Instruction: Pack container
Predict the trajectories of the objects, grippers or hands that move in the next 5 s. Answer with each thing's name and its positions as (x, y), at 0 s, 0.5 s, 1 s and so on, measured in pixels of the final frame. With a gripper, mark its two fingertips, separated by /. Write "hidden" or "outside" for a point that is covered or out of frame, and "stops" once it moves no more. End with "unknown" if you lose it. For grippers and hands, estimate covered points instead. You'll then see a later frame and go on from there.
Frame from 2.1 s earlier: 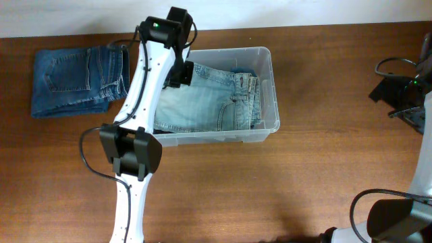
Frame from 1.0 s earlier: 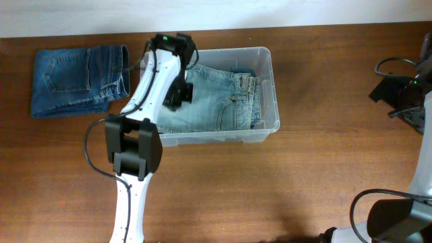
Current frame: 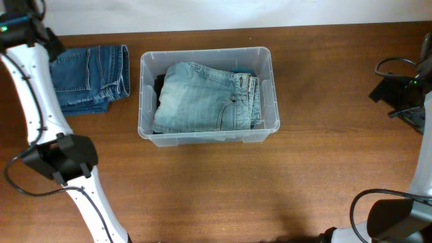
dark blue folded jeans: (80, 80) (80, 80) (80, 80) (81, 80) (84, 80) (86, 80) stops
robot's left gripper: (43, 59)/(43, 59) (43, 77)/(43, 77) (50, 75)/(50, 75) (61, 87)/(61, 87) (73, 104)/(73, 104) (97, 95)/(97, 95) (87, 90)/(98, 77) (48, 98)/(56, 83) (54, 109)/(61, 94) (56, 112)/(63, 97) (59, 105)/(65, 91)

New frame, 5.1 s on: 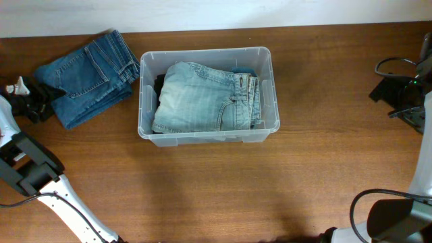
dark blue folded jeans: (88, 80) (88, 78) (67, 66) (130, 62) (193, 59) (247, 62) (244, 67) (241, 72) (235, 78) (221, 84) (214, 85)
robot's left gripper: (60, 105)/(65, 91) (64, 100)/(64, 100) (37, 62)/(37, 60) (28, 9)/(28, 8) (191, 26)/(193, 25) (257, 42)/(260, 43) (264, 58)/(267, 60) (230, 62)/(232, 63) (197, 62)/(199, 62) (181, 77)/(183, 77) (174, 81)/(177, 81)

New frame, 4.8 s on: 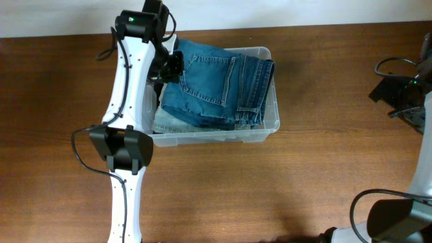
dark blue folded jeans: (216, 85) (212, 85) (203, 88) (190, 93) (181, 97) (200, 90) (246, 74) (265, 72) (266, 79) (241, 80) (220, 88)
clear plastic bin: (209, 96) (207, 96) (200, 98) stops
light blue folded jeans: (207, 99) (205, 99) (199, 101) stops
robot's left gripper: (174, 81)/(177, 81) (170, 83)/(173, 83) (161, 90)/(163, 89) (147, 81)/(150, 80) (138, 102)/(152, 99) (152, 75)/(153, 75) (215, 43)/(218, 43) (251, 39)/(254, 39) (270, 57)/(273, 58) (213, 71)/(215, 71) (194, 72)/(195, 72)

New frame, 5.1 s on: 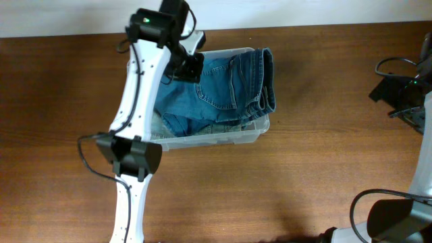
dark blue folded jeans: (216, 90) (216, 90) (214, 90) (214, 90) (214, 90) (214, 90) (215, 90) (225, 79) (255, 71) (271, 73) (272, 80)
robot's left gripper: (193, 79)/(199, 80) (190, 83)/(194, 83) (165, 80)/(193, 80) (163, 93)/(191, 92) (167, 90)/(191, 88) (170, 92)/(192, 90) (184, 97)/(185, 97) (192, 67)/(195, 67) (237, 57)/(240, 58) (271, 36)/(275, 37) (271, 79)/(274, 80)

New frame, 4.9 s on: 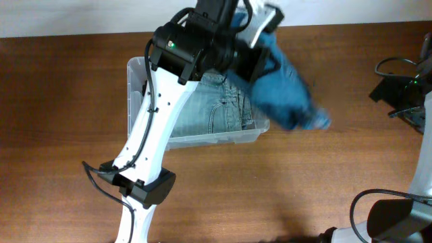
dark blue folded jeans: (277, 81) (255, 75) (242, 74) (236, 82) (207, 87) (202, 88) (198, 90) (194, 91) (191, 93) (190, 96) (189, 98)
robot's left gripper: (276, 69)/(278, 71) (250, 68)/(252, 70) (220, 67)/(222, 69) (201, 73)/(203, 74) (162, 83)/(169, 83) (158, 85)/(161, 84) (151, 81)/(154, 81) (139, 102)/(159, 97) (123, 66)/(140, 63) (154, 71)/(154, 71) (151, 99)/(151, 99)

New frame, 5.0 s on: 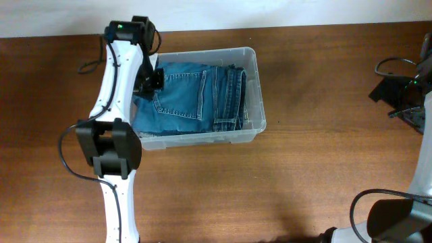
robot's left gripper: (151, 99)/(151, 99) (143, 73)/(143, 73) (142, 97)/(142, 97) (145, 95)/(145, 95) (148, 68)/(148, 68) (150, 82)/(150, 82) (163, 66)/(163, 66) (168, 119)/(168, 119) (157, 114)/(157, 114) (147, 123)/(147, 123) (146, 129)/(146, 129)

